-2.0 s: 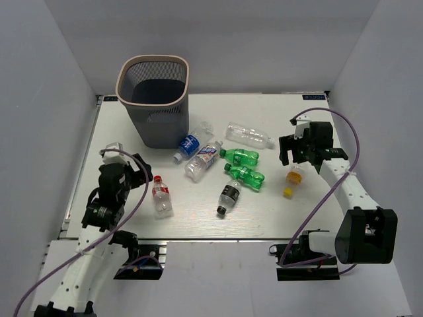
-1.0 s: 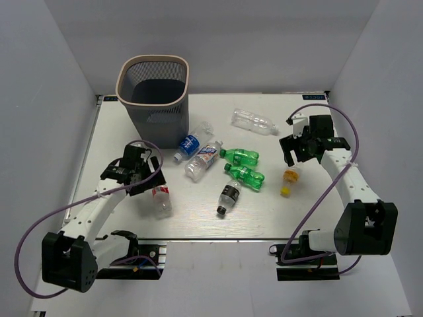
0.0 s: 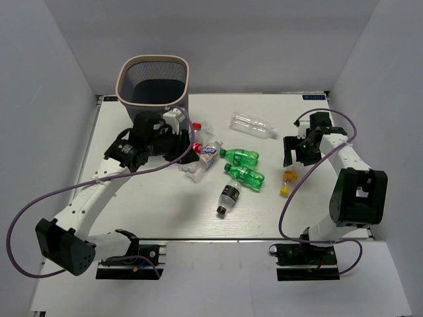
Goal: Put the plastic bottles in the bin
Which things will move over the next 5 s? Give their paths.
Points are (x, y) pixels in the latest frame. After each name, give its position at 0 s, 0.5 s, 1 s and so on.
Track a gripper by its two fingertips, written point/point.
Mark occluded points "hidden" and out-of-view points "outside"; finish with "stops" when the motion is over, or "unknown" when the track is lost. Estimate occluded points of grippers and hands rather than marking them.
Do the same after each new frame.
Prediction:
red-label clear bottle: (195, 147) (182, 68) hidden hidden (157, 119) (157, 119) (157, 119) (157, 119) (157, 119) hidden hidden
small yellow-capped bottle: (289, 180) (291, 179) (291, 179) (294, 179) (295, 144) (227, 76) (179, 67) (164, 109) (160, 116) (159, 118) hidden
black-label bottle: (229, 196) (229, 196) (229, 196) (229, 196) (229, 196) (229, 196) (229, 196) (229, 196) (229, 194) (222, 139) hidden
unlabelled clear bottle: (253, 126) (251, 132) (249, 137) (249, 136) (251, 130) (252, 126) (251, 128) (250, 134) (249, 137) (249, 137) (250, 132)
robot's left gripper: (190, 155)/(199, 157) (178, 73)/(190, 73) (150, 70)/(174, 66) (202, 117)/(220, 127) (208, 184)/(223, 195) (214, 190)/(230, 202) (215, 196)/(232, 208) (214, 197)/(231, 208) (222, 197)/(232, 204) (223, 149)/(233, 155) (174, 74)/(186, 73)
robot's right gripper: (284, 165)/(303, 164) (287, 163)/(306, 163) (287, 169)/(307, 169) (284, 179)/(302, 181) (285, 161)/(297, 160) (214, 74)/(220, 62) (165, 75)/(170, 62) (163, 83)/(172, 66) (236, 77)/(244, 71) (262, 146)/(275, 138) (264, 157)/(279, 148)

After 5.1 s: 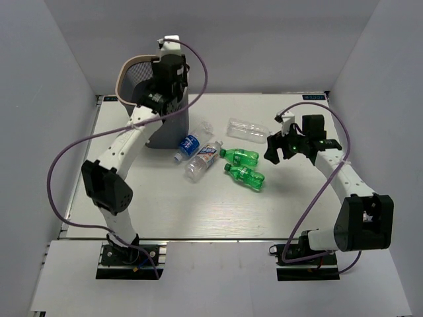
unlabelled clear bottle: (251, 131) (251, 128) (250, 127) (246, 123) (220, 86) (172, 59) (154, 85) (161, 112) stops
clear bottle with white, blue and orange label: (203, 160) (203, 160) (203, 160) (203, 160) (203, 160) (203, 160) (203, 160) (204, 160) (206, 160) (211, 135) (217, 92)
robot's left gripper: (161, 73)/(178, 72) (164, 74)/(188, 77) (185, 159)/(201, 167) (185, 174)/(201, 180) (188, 183)/(205, 192) (191, 180)/(209, 190) (192, 178)/(210, 190) (199, 156)/(217, 169) (195, 158)/(210, 171) (205, 156)/(215, 163) (182, 65)/(199, 65)
robot's right gripper: (265, 156)/(279, 146) (266, 126)/(277, 113) (256, 129)/(261, 115) (252, 134)/(254, 129) (229, 91)/(231, 80) (173, 73)/(176, 63) (154, 92)/(160, 72) (209, 61)/(209, 60) (258, 128)/(268, 120) (261, 135)/(269, 126) (260, 142)/(270, 132)

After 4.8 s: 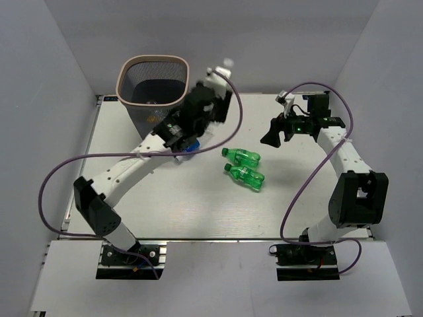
clear bottle with white, blue and orange label: (217, 92) hidden hidden (165, 107) (165, 107) (165, 107) (167, 106) (167, 106) (167, 106) (167, 106) hidden
green bottle: (242, 157) (242, 157) (242, 157) (237, 143) (205, 74) (162, 92) (151, 114) (151, 116) (151, 116) (151, 116) hidden
green bottle: (245, 176) (245, 176) (245, 176) (245, 176) (245, 176) (245, 176) (245, 176) (249, 177) (245, 178) (223, 117) hidden
robot's left gripper: (209, 98)/(225, 104) (149, 65)/(173, 61) (184, 83)/(206, 91) (199, 171)/(215, 180) (212, 184)/(227, 184) (217, 180)/(230, 178) (223, 172)/(237, 162) (234, 178)/(252, 168) (240, 180)/(254, 175) (228, 125)/(243, 129) (164, 55)/(182, 55)
robot's right gripper: (260, 140)/(270, 129) (255, 144)/(265, 132) (240, 157)/(248, 145) (242, 155)/(246, 148) (200, 74)/(205, 62) (156, 82)/(165, 65) (220, 56)/(220, 56) (282, 112)/(282, 112) (284, 123)/(289, 121) (282, 134)/(285, 133) (279, 143)/(282, 141)

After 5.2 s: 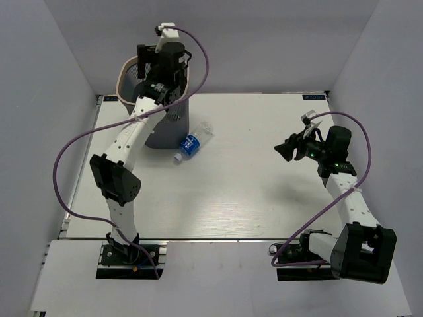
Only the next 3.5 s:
blue-label bottle: (194, 142) (194, 142) (195, 144) (197, 146) (209, 140) (209, 103) (178, 71) (173, 94)
robot's left gripper: (140, 63)/(164, 62) (201, 99)/(216, 113) (195, 135)/(211, 148) (189, 137)/(204, 148) (206, 144)/(215, 151) (220, 87)/(232, 93) (150, 57)/(171, 53) (181, 60)/(205, 70)
robot's right gripper: (275, 146)/(285, 140) (264, 151)/(269, 137) (262, 158)/(267, 145) (262, 162)/(268, 149) (262, 165)/(267, 152) (262, 166)/(267, 154) (262, 169)/(267, 156) (264, 168)/(273, 154)

